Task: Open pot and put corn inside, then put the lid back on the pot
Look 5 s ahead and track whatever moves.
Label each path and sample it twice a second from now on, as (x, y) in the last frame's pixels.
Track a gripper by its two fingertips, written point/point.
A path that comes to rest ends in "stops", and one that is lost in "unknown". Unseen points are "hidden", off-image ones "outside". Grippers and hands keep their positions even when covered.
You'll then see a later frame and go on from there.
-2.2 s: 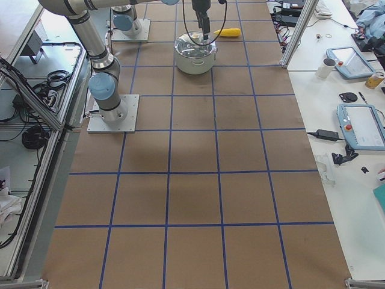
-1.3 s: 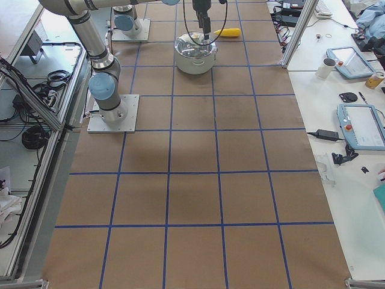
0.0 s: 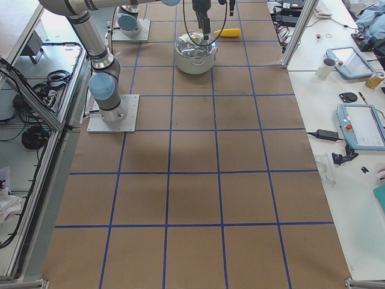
yellow corn cob: (228, 33) (228, 33) (228, 32) (228, 32) (227, 32) (227, 30) (226, 22) (224, 15) (223, 11) hidden hidden
glass pot lid: (196, 45) (196, 45) (196, 45) (196, 45) (196, 45) (196, 45) (196, 45) (196, 44) (196, 43) (201, 48) (209, 56)
robot's left gripper: (230, 10)/(230, 16) (230, 19)/(230, 25) (229, 24)/(230, 30) (228, 27)/(229, 33) (227, 28)/(230, 33) (228, 29)/(229, 32) (228, 22)/(229, 24) (226, 15)/(227, 17) (223, 10)/(224, 12) (222, 10)/(223, 12) (220, 13)/(221, 16)
robot's right gripper: (202, 29)/(207, 40) (204, 28)/(206, 40) (204, 24)/(204, 35) (199, 26)/(198, 36) (198, 31)/(196, 41) (197, 33)/(195, 43) (197, 34)/(195, 44) (197, 37)/(196, 43) (197, 37)/(196, 43) (200, 31)/(199, 37) (211, 35)/(211, 42)

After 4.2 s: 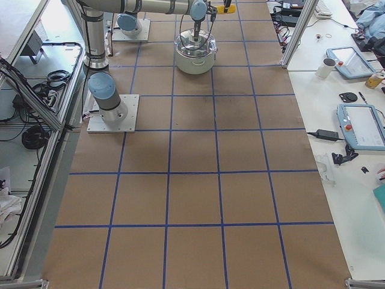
yellow corn cob: (223, 10) hidden hidden hidden (194, 41) (195, 46) (196, 52) stops
glass pot lid: (196, 42) (203, 51) (211, 59) (216, 66) (216, 70) (215, 71) (215, 70) (213, 63) (207, 53) (201, 43) (197, 38)
robot's left gripper: (223, 10)/(224, 12) (221, 9)/(222, 12) (218, 18)/(219, 20) (209, 31)/(209, 34) (197, 41)/(198, 44) (199, 42)/(200, 46) (201, 33)/(203, 42) (212, 10)/(214, 18) outside outside outside
robot's right gripper: (197, 36)/(196, 41) (203, 30)/(202, 36) (214, 42)/(214, 48) (219, 59)/(220, 66) (218, 61)/(219, 68) (218, 61)/(219, 68) (218, 60)/(219, 67) (215, 52)/(216, 59) (206, 35)/(206, 41) (199, 28)/(199, 34) (196, 32)/(195, 37)

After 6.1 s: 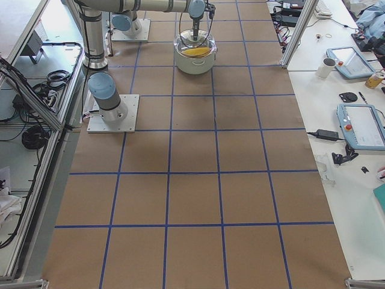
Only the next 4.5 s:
robot's right gripper: (196, 35)/(196, 40) (197, 36)/(196, 41) (196, 36)/(196, 42) (196, 37)/(196, 42) (197, 37)/(197, 42) (199, 33)/(199, 42) (209, 30)/(211, 41) (206, 30)/(210, 41) (204, 29)/(209, 41) (202, 30)/(207, 41)

